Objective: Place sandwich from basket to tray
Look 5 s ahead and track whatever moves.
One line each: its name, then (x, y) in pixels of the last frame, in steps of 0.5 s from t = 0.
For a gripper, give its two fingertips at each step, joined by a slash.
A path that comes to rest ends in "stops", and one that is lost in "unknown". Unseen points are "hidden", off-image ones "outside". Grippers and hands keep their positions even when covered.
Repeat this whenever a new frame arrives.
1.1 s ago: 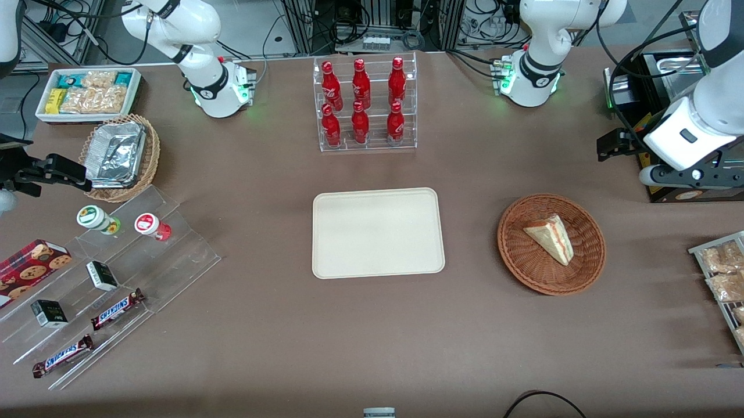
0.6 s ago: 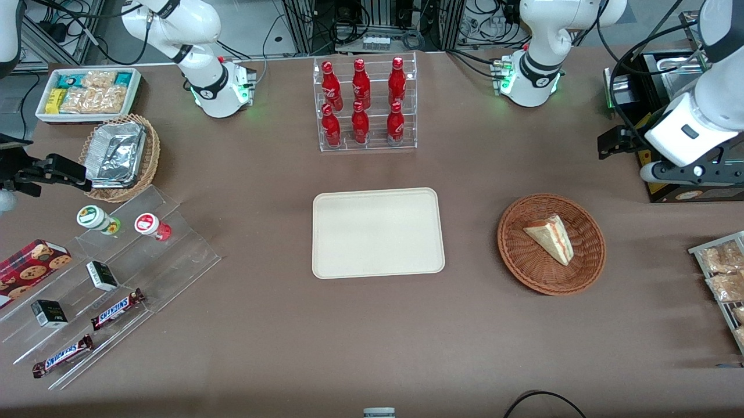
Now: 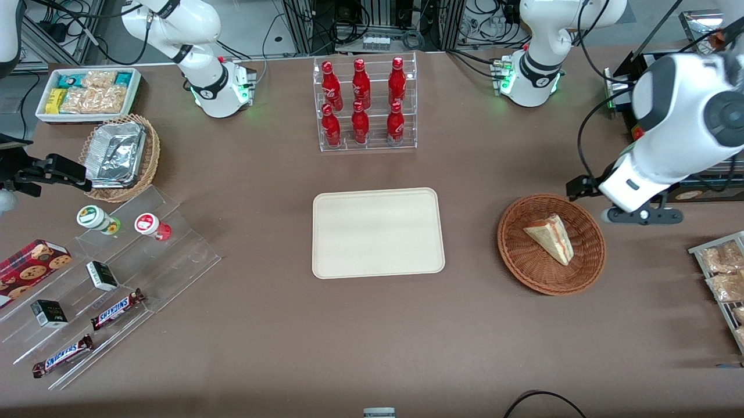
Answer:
triangular sandwich: (551, 238) (551, 238) (551, 238) (551, 238) (551, 238) (551, 237) (547, 234) (511, 232) (456, 233) (407, 232) (383, 233)
gripper: (572, 198)/(612, 198) (557, 216)/(592, 210) (555, 231)/(580, 211) (550, 238)/(572, 216) (544, 241)/(565, 220) (542, 237)/(558, 221) (547, 224)/(553, 219) (515, 215)/(520, 213) (457, 217)/(463, 216) (408, 215)/(413, 215) (381, 217)/(387, 217)

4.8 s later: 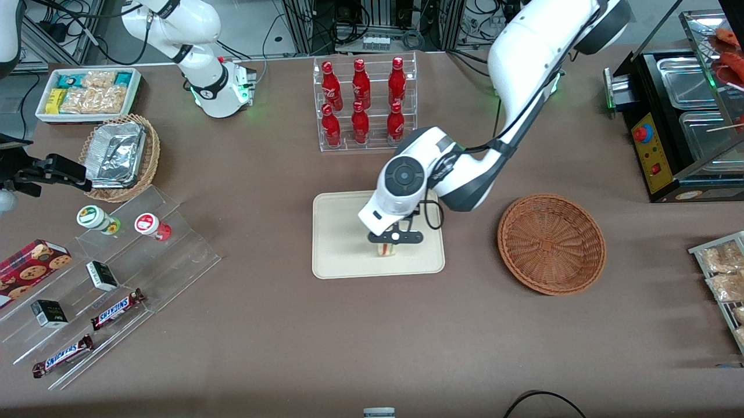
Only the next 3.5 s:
gripper: (388, 216)/(393, 216) (377, 220)/(382, 220) (379, 222)/(383, 221) (372, 223)/(388, 221) (371, 213)/(406, 209) (425, 223)/(464, 219) (482, 215)/(524, 215) (516, 191)/(558, 191)

